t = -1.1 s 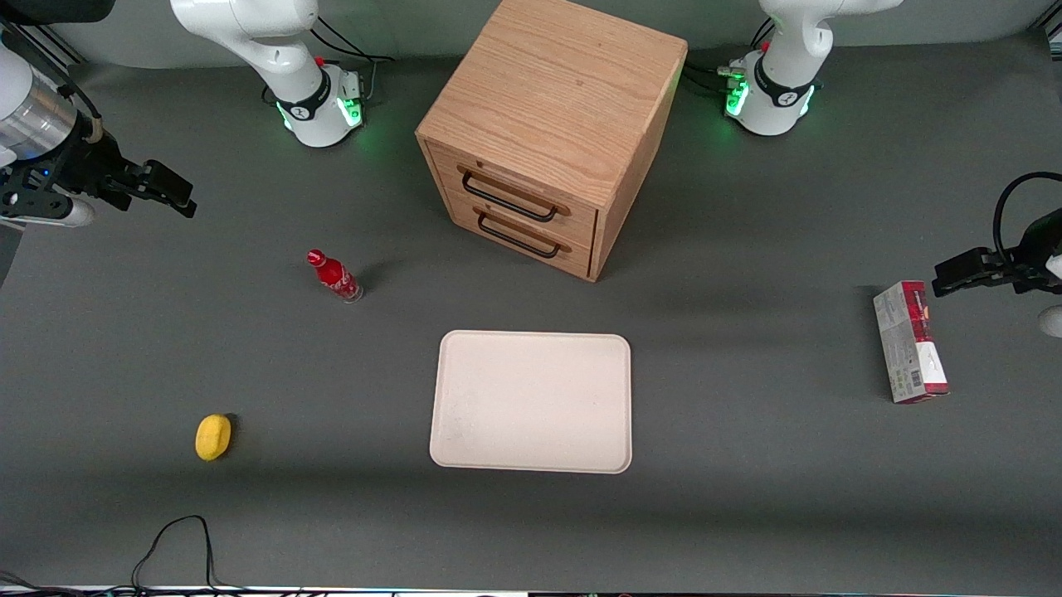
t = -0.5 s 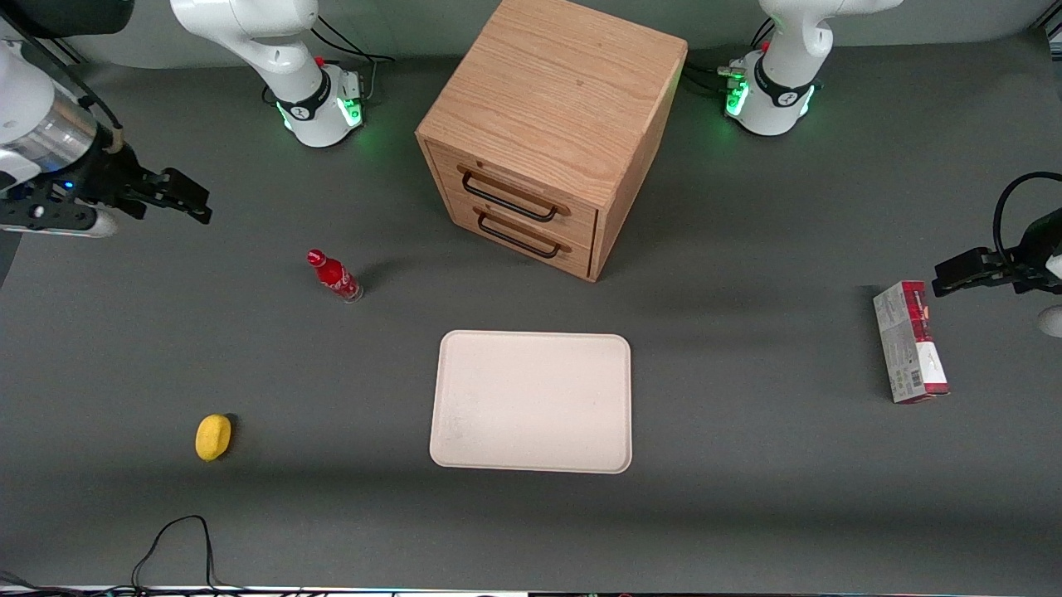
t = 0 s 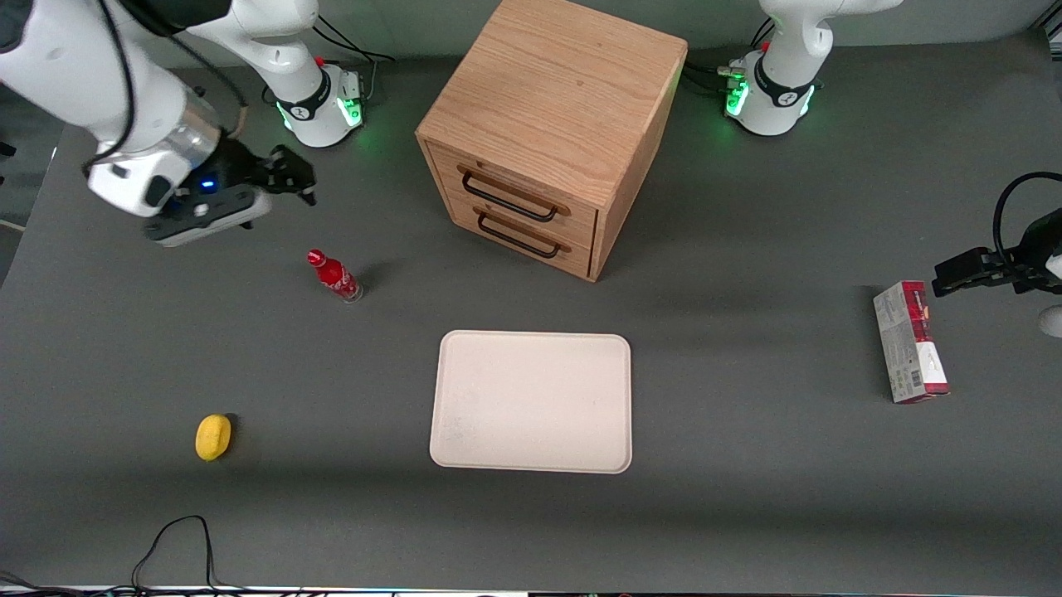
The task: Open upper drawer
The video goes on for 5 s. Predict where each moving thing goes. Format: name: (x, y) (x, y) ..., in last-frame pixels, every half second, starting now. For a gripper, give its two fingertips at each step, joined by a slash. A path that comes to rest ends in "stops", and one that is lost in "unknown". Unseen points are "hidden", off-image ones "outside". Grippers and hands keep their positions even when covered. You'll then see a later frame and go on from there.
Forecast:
wooden upper drawer with black handle: (544, 131) (544, 131) (544, 131) (544, 131) (540, 138) (537, 145) (526, 165) (505, 202) (485, 239) (475, 259) (475, 259)
left gripper: (312, 202)/(314, 189) (376, 201)/(377, 188) (440, 199)/(440, 187) (505, 197)/(503, 186) (502, 206)/(501, 195) (498, 215)/(497, 204) (486, 237)/(484, 225) (463, 275)/(459, 264) (440, 314)/(434, 302) (404, 333)/(394, 321) (342, 335)/(345, 315)

